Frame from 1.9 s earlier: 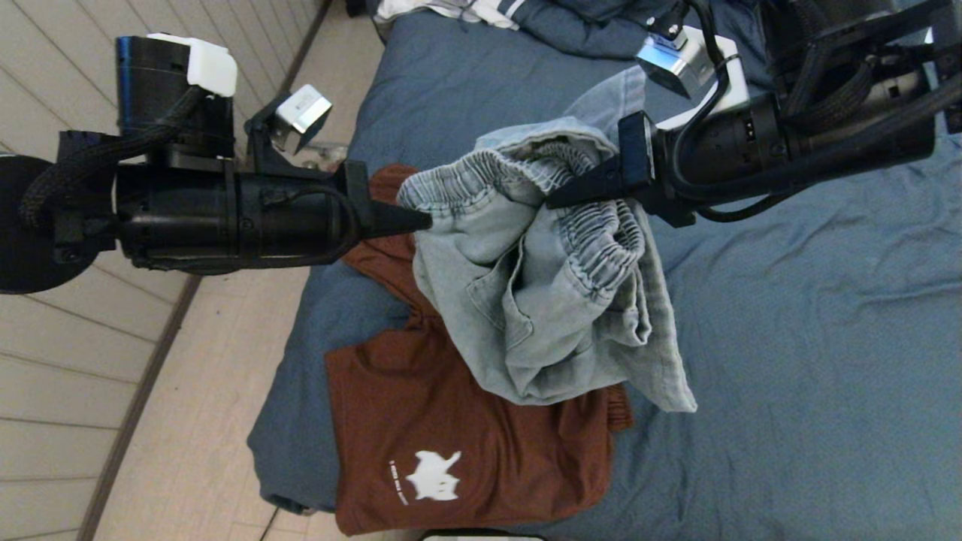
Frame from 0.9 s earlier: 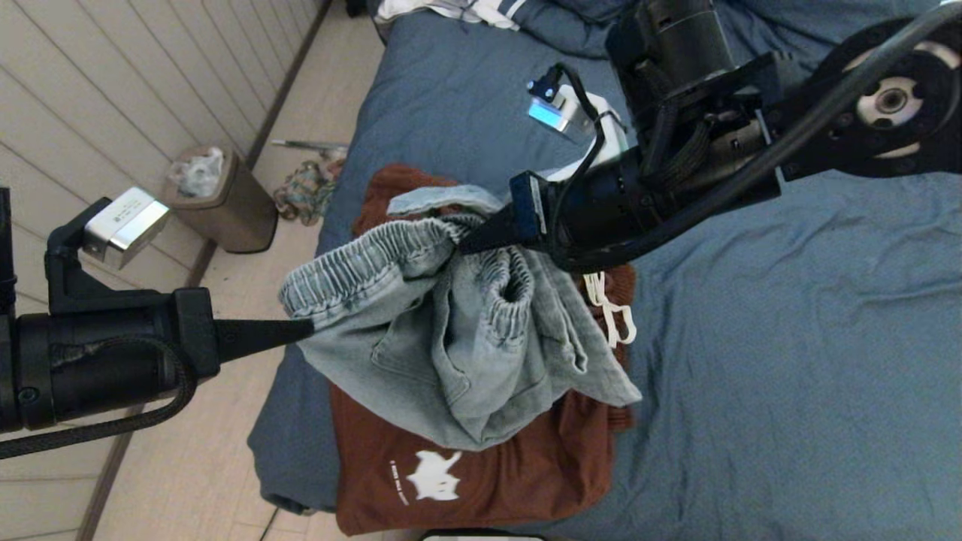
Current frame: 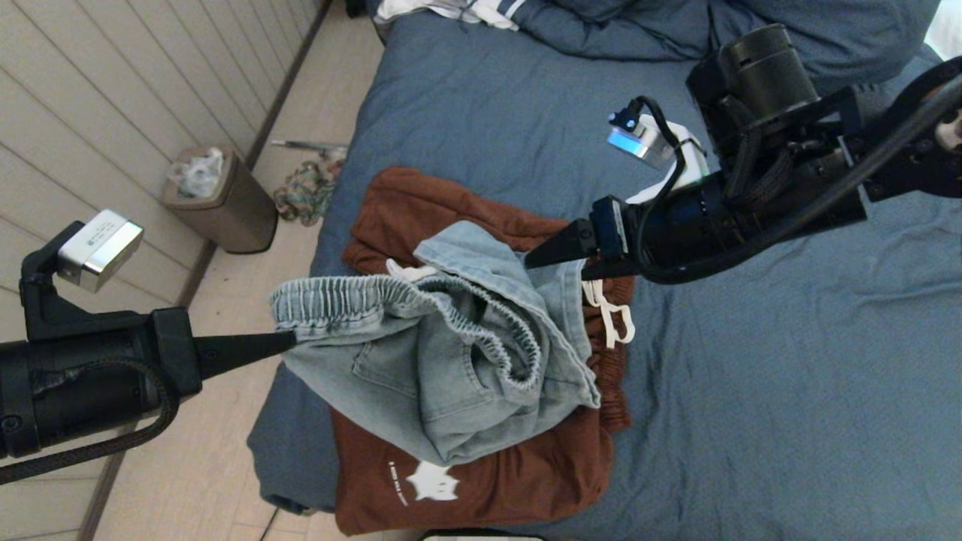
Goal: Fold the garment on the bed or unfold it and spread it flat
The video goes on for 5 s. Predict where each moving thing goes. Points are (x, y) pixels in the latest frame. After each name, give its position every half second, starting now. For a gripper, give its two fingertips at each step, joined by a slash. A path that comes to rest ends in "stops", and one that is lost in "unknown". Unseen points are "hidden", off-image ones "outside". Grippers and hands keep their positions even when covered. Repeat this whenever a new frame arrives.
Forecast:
light blue denim shorts: (448, 346) (442, 346) (436, 348) (429, 348) (422, 346) (421, 344) (419, 343) (422, 346) (430, 352) stops
robot's left gripper: (285, 339)/(287, 338) (270, 347)/(272, 345) (254, 350)/(256, 349) (231, 327)/(232, 326) (213, 328)/(215, 327) (211, 329)/(212, 327) (198, 321)/(199, 320) (200, 333)/(202, 328) (181, 335)/(199, 304) (256, 321)/(278, 291) (326, 346)/(387, 345)
robot's right gripper: (521, 263)/(580, 273) (573, 290)/(633, 298) (573, 284)/(608, 289) (522, 305)/(524, 305) (496, 343)/(498, 342) (535, 326)/(536, 326) (568, 329)/(570, 329) (572, 305)/(574, 305) (577, 292)/(579, 292) (582, 284)/(584, 284) (587, 272)/(589, 273)

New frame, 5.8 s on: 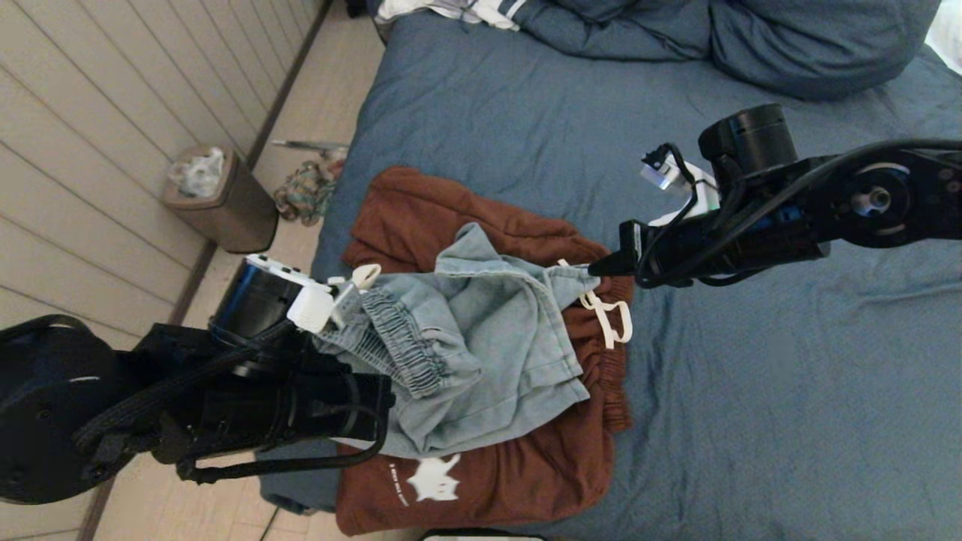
robot's left gripper: (388, 396)/(390, 396) (384, 381)/(402, 381) (375, 359)/(428, 352) (380, 357)/(444, 344) (375, 353)/(445, 338) (383, 337)/(437, 322) (393, 311)/(396, 310) (305, 263)/(307, 261) (277, 289)/(279, 287) (272, 293)/(274, 292) (273, 296)/(275, 295)
robot's right gripper: (589, 271)/(591, 271) (589, 271)/(591, 271) (588, 274)/(590, 274) (589, 273)/(590, 274) (588, 274)/(590, 274) (587, 275)/(589, 275) (586, 276)/(588, 277) (585, 280)/(587, 281) (571, 302)/(573, 303) (543, 355)/(561, 354) (515, 389)/(558, 383)

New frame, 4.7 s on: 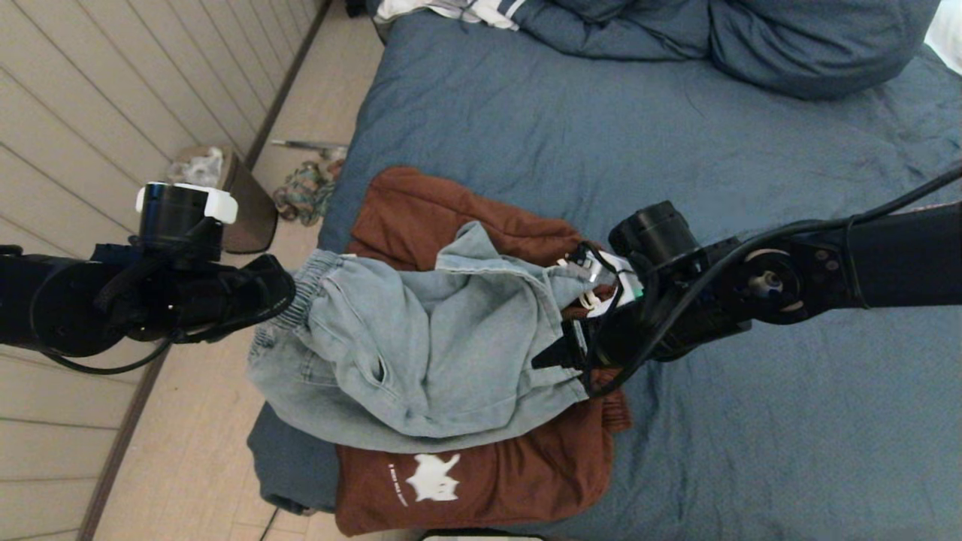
robot's left gripper: (272, 295)/(274, 293) (273, 296)/(275, 295) (276, 298)/(278, 296) (281, 301)/(284, 300) (282, 301)/(284, 299) (282, 300)/(284, 299) (281, 298)/(283, 297) (283, 299)/(285, 297) (285, 300)/(288, 298) stops
robot's right gripper: (531, 368)/(561, 365) (515, 385)/(561, 377) (516, 392)/(568, 382) (531, 395)/(549, 391) (532, 386)/(534, 385) (532, 325)/(534, 324) (542, 345)/(559, 343) (570, 384)/(618, 375) (549, 340)/(602, 336) (531, 319)/(585, 317) (544, 323)/(564, 322)

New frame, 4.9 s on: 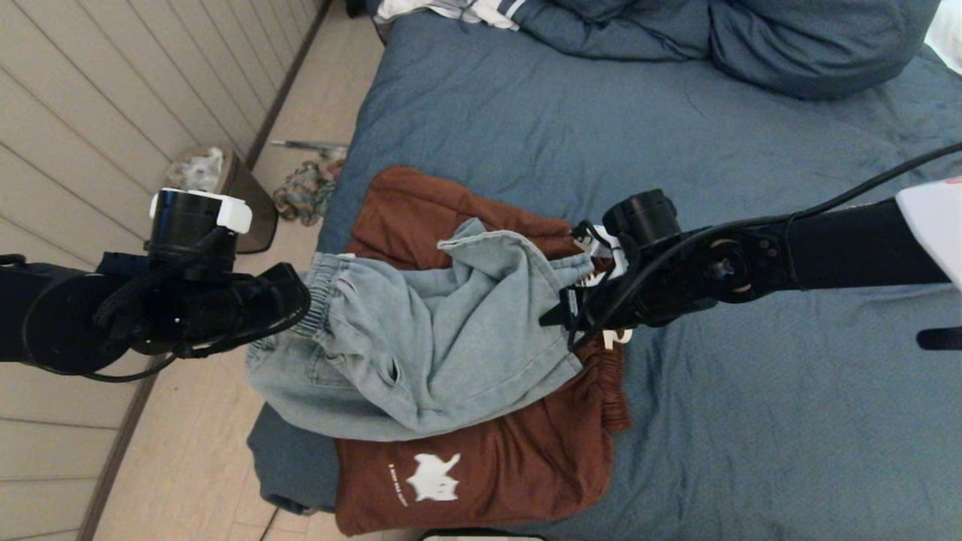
robot's left gripper: (291, 303)/(293, 301) (294, 305)/(296, 304) (288, 296)/(290, 295) (267, 280)/(269, 279) (222, 252)/(224, 250) (221, 213)/(223, 211) (230, 249)/(249, 236) (171, 248)/(222, 213) (157, 323)/(204, 295) (271, 346)/(272, 345) (314, 356)/(315, 355)
robot's right gripper: (539, 324)/(569, 322) (559, 324)/(561, 324) (553, 297)/(556, 297) (535, 206)/(538, 207) (498, 191)/(501, 192) (504, 206)/(507, 207) (494, 215)/(515, 218) (496, 203)/(542, 212) (534, 234)/(569, 239) (573, 331)/(575, 331) (561, 368)/(582, 366)

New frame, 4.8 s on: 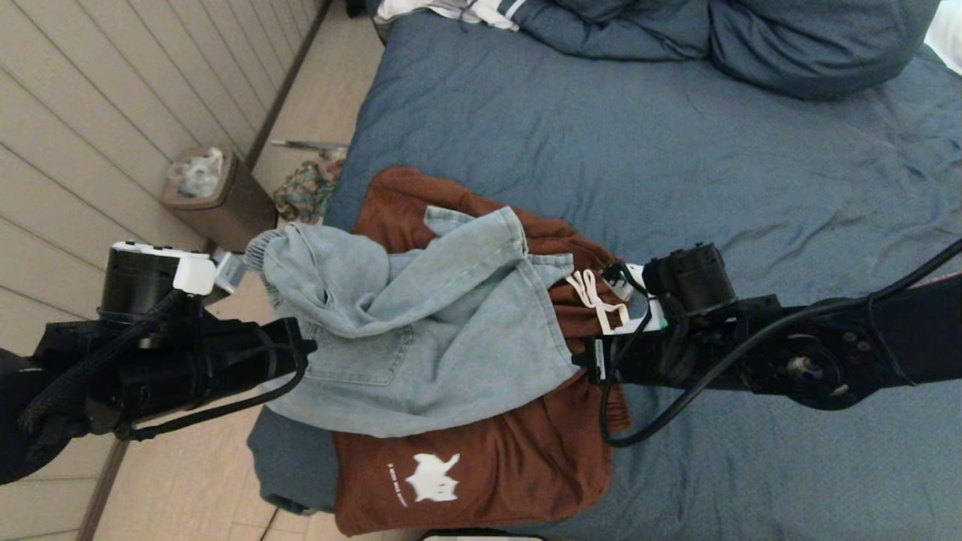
light blue denim shorts: (406, 325) (406, 325) (406, 325) (406, 325) (404, 325) (401, 324) (401, 324) (401, 323) (410, 321) (439, 330) (476, 368)
robot's left gripper: (310, 345)/(311, 345) (319, 361)/(320, 361) (325, 369)/(326, 368) (325, 371)/(327, 371) (325, 372)/(326, 371) (325, 372)/(326, 372) (325, 373)/(326, 372) (325, 373)/(327, 372) (324, 370)/(325, 370) (315, 366)/(316, 366) (311, 365)/(313, 364)
robot's right gripper: (572, 360)/(577, 360) (548, 368)/(585, 363) (519, 354)/(566, 348) (514, 343)/(567, 337) (495, 351)/(552, 343) (497, 369)/(534, 362) (517, 364)/(518, 364) (519, 352)/(521, 352) (554, 346)/(556, 346) (627, 388)/(629, 387) (701, 475)/(703, 474)

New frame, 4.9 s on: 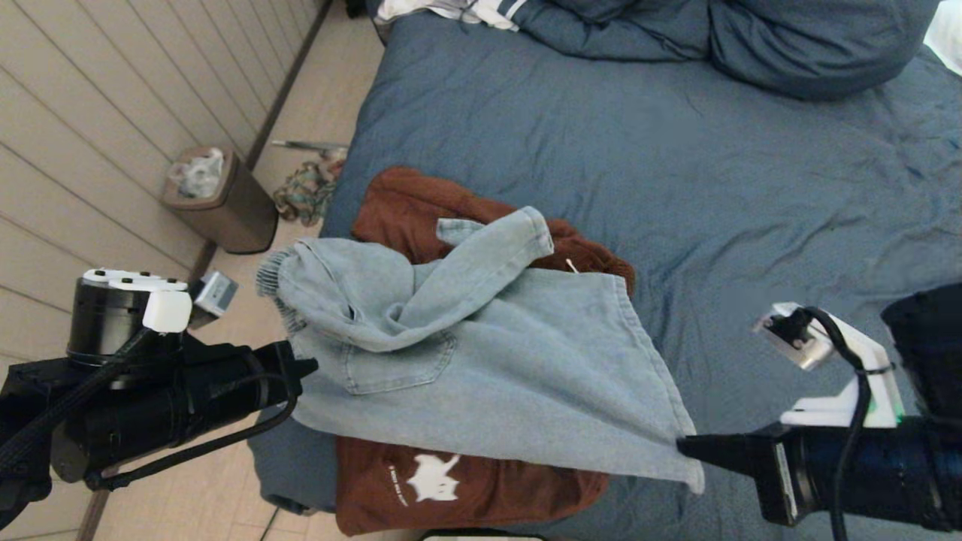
light blue denim shorts: (469, 358) (494, 394) (491, 395) (482, 392) (481, 392) (481, 392) (481, 392) (480, 388) (477, 375) (472, 358) (472, 358)
robot's left gripper: (311, 364)/(313, 363) (314, 366)/(315, 365) (315, 367)/(316, 367) (315, 368)/(316, 367) (327, 369)/(328, 368) (286, 310)/(287, 309) (270, 308)/(271, 308) (287, 333)/(288, 332) (293, 341)/(294, 341) stops
robot's right gripper: (681, 448)/(683, 447) (744, 533)/(746, 531) outside/(765, 539) (717, 509)/(751, 480) (606, 423)/(608, 422) (509, 457)/(511, 456) (468, 427)/(471, 426) (450, 323)/(452, 322) (475, 233)/(477, 233) (510, 160)/(512, 160) (575, 109)/(578, 109)

